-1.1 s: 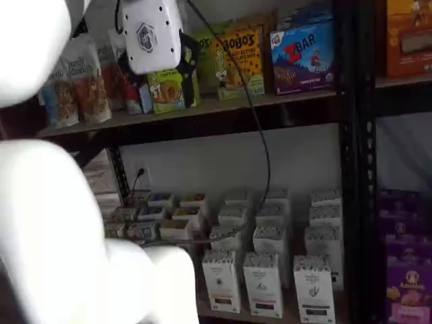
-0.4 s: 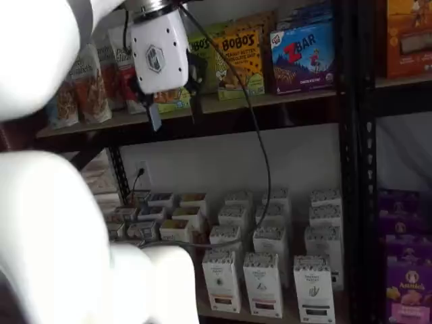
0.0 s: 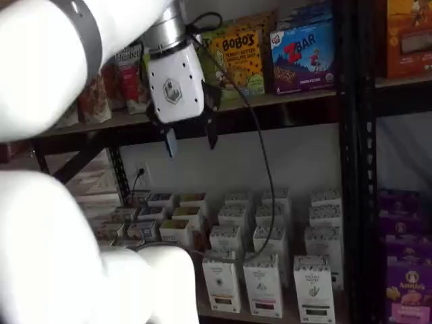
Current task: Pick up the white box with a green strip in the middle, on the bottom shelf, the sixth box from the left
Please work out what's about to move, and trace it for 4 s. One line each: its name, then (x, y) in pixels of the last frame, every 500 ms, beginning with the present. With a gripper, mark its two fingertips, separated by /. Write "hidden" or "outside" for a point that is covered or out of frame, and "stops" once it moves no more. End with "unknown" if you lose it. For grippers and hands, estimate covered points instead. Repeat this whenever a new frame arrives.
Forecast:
gripper: (175, 150)/(212, 143) (199, 185)/(234, 180) (220, 220)/(254, 215) (232, 239)/(264, 237) (236, 255)/(267, 255) (241, 267)/(270, 267) (246, 269)/(274, 270) (259, 268)/(286, 269) (270, 265)/(296, 266)

